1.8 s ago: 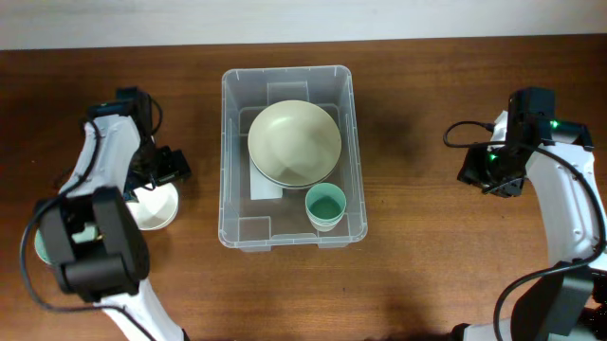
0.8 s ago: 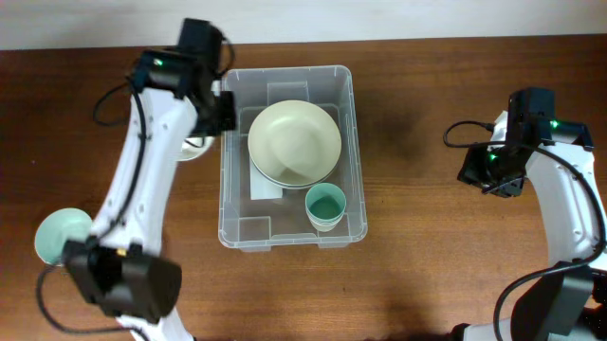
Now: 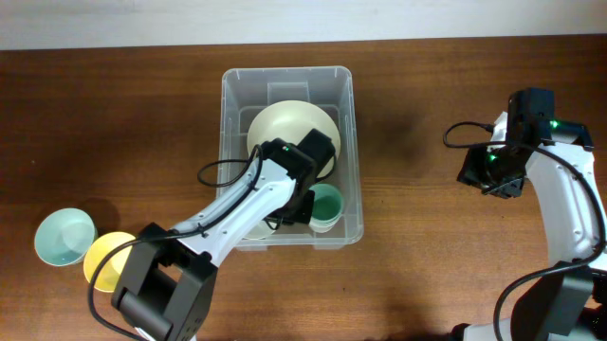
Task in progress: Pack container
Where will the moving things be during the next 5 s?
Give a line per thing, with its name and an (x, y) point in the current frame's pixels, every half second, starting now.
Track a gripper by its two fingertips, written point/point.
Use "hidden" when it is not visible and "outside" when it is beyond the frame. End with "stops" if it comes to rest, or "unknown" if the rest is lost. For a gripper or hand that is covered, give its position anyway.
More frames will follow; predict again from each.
small yellow bowl: (113, 261) (113, 261) (114, 262) (116, 262) (125, 239) (148, 192) (242, 176) (252, 196) (255, 209) stops
robot's left gripper: (281, 218)/(281, 218) (258, 201)/(291, 205) (119, 190)/(161, 171) (128, 261)/(159, 235) (152, 240)/(154, 238) (171, 164)/(171, 164) (270, 172)/(270, 172) (269, 197)/(284, 199) (119, 163)/(160, 146) (63, 229)/(94, 202) (88, 230)/(104, 215)

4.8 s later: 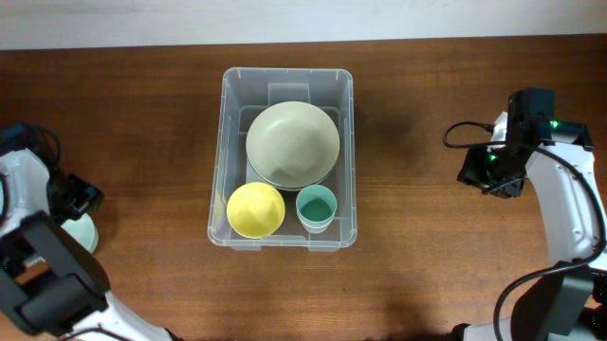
small mint green bowl: (65, 237) (75, 241) (131, 232) (194, 221) (257, 210) (256, 210) (256, 210) (256, 210) (258, 212) stops
robot's left gripper: (70, 236)/(96, 211) (100, 224)/(100, 224) (155, 156)/(155, 156) (266, 179)/(266, 179) (261, 208)/(286, 211) (138, 172)/(161, 160) (177, 191)/(196, 181) (196, 191)/(215, 182) (193, 191)/(213, 183) (125, 112)/(176, 93) (135, 110)/(192, 104)
robot's right gripper: (459, 178)/(478, 186) (459, 178)/(478, 186) (459, 178)/(478, 186) (459, 178)/(478, 186) (459, 178)/(478, 186) (435, 158)/(435, 158) (378, 126)/(378, 126) (351, 132)/(351, 132) (357, 134)/(357, 134) (398, 82)/(446, 74) (449, 103)/(506, 108)

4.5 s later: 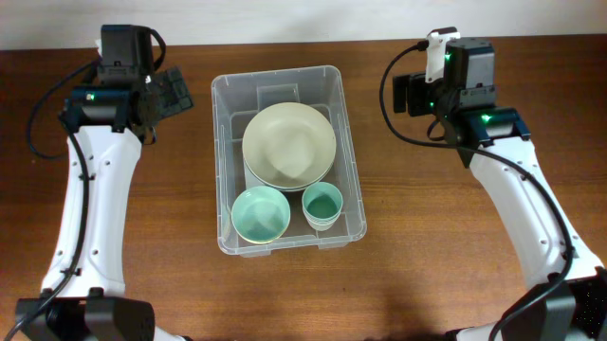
robot's left gripper: (125, 112)/(176, 93) (135, 110)/(192, 104) (136, 216)/(196, 215) (140, 226)/(198, 224) (141, 231)/(199, 228) (141, 231)/(199, 228) (141, 231)/(199, 228) (140, 241)/(198, 238) (137, 213)/(191, 208) (144, 219)/(197, 214) (144, 219)/(197, 214)
robot's right gripper: (398, 82)/(446, 74) (449, 103)/(506, 108) (450, 203)/(506, 209) (446, 228)/(500, 234) (442, 227)/(497, 227) (425, 205)/(478, 200) (422, 211)/(473, 204) stops

